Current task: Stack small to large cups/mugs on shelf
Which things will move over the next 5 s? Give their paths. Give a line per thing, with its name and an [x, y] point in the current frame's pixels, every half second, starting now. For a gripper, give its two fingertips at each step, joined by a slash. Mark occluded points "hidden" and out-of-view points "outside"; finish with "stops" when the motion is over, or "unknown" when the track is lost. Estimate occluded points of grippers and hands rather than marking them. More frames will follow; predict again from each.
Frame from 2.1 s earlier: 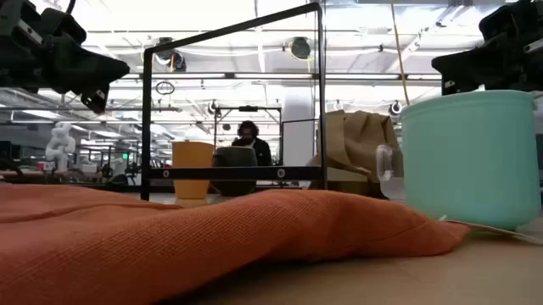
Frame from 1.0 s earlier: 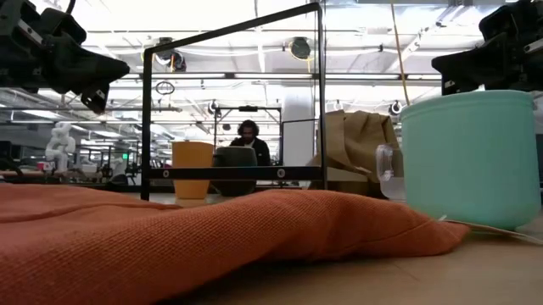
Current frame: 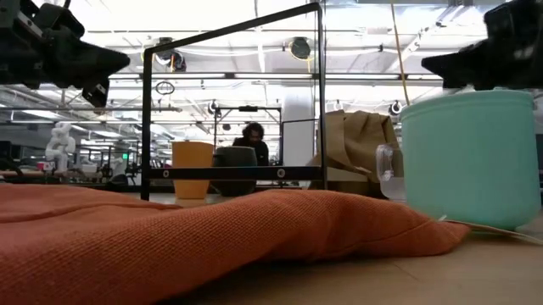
robot's left gripper: [129, 58]/[127, 55] [133, 39]/[131, 34] [130, 20]/[128, 16] [132, 8]/[131, 3] outside [190, 21]/[195, 14] [203, 61]/[206, 58] [223, 106]/[225, 102] [231, 112]/[233, 108] [233, 135]/[234, 131] [235, 138]/[236, 135]
robot's right gripper: [423, 86]/[423, 86] [424, 49]/[424, 49] outside outside outside outside outside outside outside outside outside

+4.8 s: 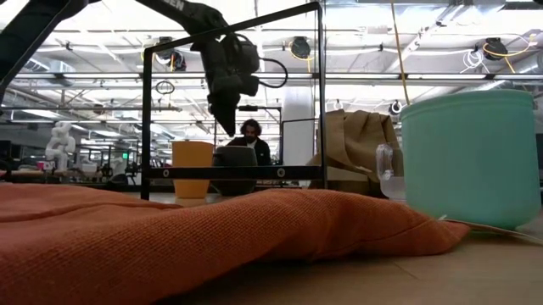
dark rounded mug: [234, 171] [234, 171] [234, 171] [234, 171] [234, 171] [229, 170] [232, 156] [247, 137] [262, 118] [273, 109] [284, 102]
robot's left gripper: [233, 138]/[234, 135] [235, 138]/[237, 135] [237, 143]/[238, 141] [234, 149]/[236, 148] [233, 157]/[234, 155] [231, 159]/[231, 159] [238, 140]/[238, 139] [240, 110]/[241, 110] [263, 97]/[264, 95] [280, 84]/[281, 82] [296, 73]/[297, 72]

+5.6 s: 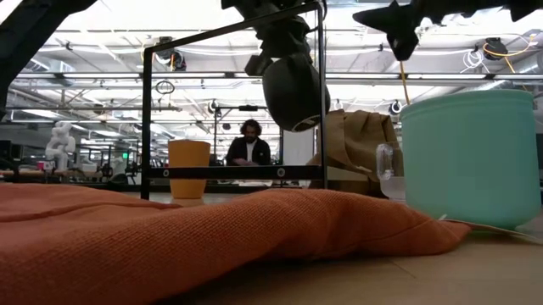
dark rounded mug: [296, 94] [311, 82] [317, 76] [318, 76] [318, 76] [324, 81] [324, 74] [326, 66] [340, 81] [350, 94] [341, 115]
robot's left gripper: [307, 63]/[308, 62] [321, 49]/[322, 46] [326, 43]/[328, 39] [326, 44]/[329, 40] [327, 42]/[330, 37] [327, 43]/[332, 35] [330, 18]/[335, 8] outside outside outside outside
robot's right gripper: [355, 2]/[349, 29] [341, 47]/[339, 66] [333, 45]/[332, 64] [322, 43]/[321, 64] [301, 36]/[300, 42] [309, 51]/[309, 52] [307, 53]/[307, 54] [308, 43]/[308, 44] [320, 72]/[320, 73] [328, 85]/[328, 85] [316, 101]/[316, 101]

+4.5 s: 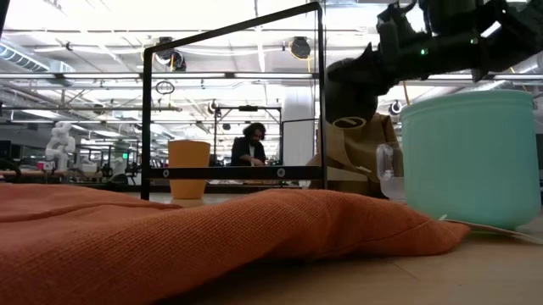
dark rounded mug: [350, 94] [341, 115] [338, 130] [338, 137] [339, 138] [335, 136] [336, 137] [336, 139] stops
robot's right gripper: [328, 85]/[328, 85] [316, 101]/[316, 101] [313, 124]/[313, 125] [314, 133]/[315, 134] [314, 131]/[314, 132] [312, 127]/[313, 129] [314, 134]/[315, 136] [317, 144]/[318, 146] [314, 139]/[318, 145] [318, 143]/[322, 149] [329, 142]/[333, 147]

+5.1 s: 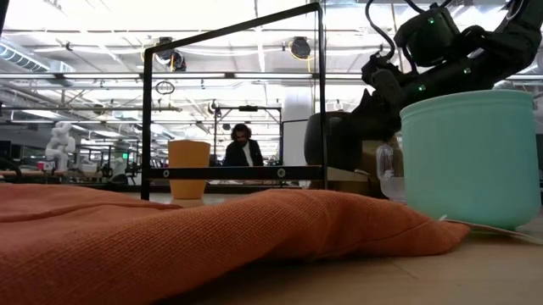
robot's right gripper: [331, 141]/[334, 146] [351, 131]/[353, 136] [374, 59]/[373, 75] outside outside outside outside outside outside outside outside

